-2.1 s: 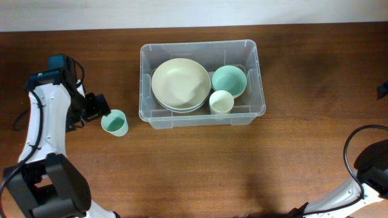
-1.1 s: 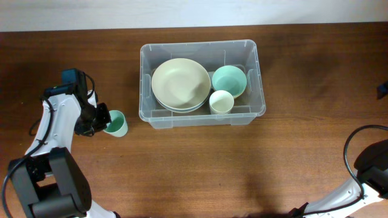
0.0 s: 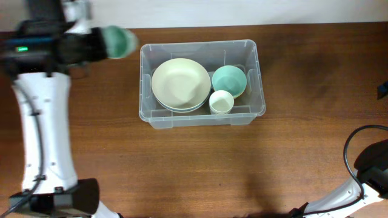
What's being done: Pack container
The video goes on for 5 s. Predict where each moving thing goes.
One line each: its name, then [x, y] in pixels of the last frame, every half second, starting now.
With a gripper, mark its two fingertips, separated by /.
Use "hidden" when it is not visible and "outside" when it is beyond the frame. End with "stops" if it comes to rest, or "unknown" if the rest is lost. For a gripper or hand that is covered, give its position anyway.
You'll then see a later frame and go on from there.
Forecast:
mint green cup: [119, 42] [208, 61] [225, 88] [221, 94] [218, 99] [221, 101] stops
robot's left gripper: [108, 47]/[108, 47] [195, 61]/[195, 61] [214, 85]/[214, 85] [206, 91]/[206, 91] [199, 88]/[207, 91] [178, 71]/[198, 77] [98, 66]/[132, 64] [57, 84]/[91, 74] [98, 91]/[128, 84] [117, 90]/[146, 85] [128, 62]/[156, 66]

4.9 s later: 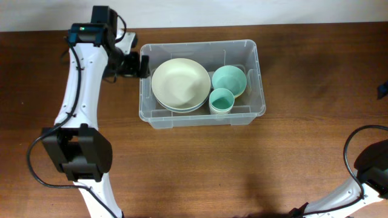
robot's left gripper: [124, 70]/[152, 72] [129, 45]/[158, 56] [118, 76]/[149, 87] [103, 109]/[139, 116] [104, 125]/[139, 131] [103, 136]/[137, 140] stops
robot's right gripper: [380, 99]/outside [380, 99]/outside [380, 99]/outside [380, 99]/outside [380, 99]/outside [380, 99]/outside [380, 99]/outside [380, 99]/outside [380, 99]/outside [380, 99]/outside [373, 40]/outside

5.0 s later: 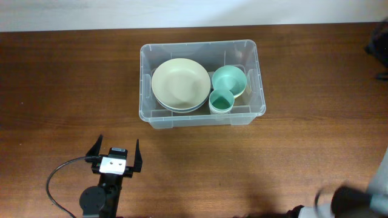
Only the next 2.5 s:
robot's right gripper: [373, 40]/outside [336, 65]/[365, 83] [298, 111]/[330, 117] [290, 125]/[321, 130] [276, 131]/[308, 133] [274, 132]/[306, 132]

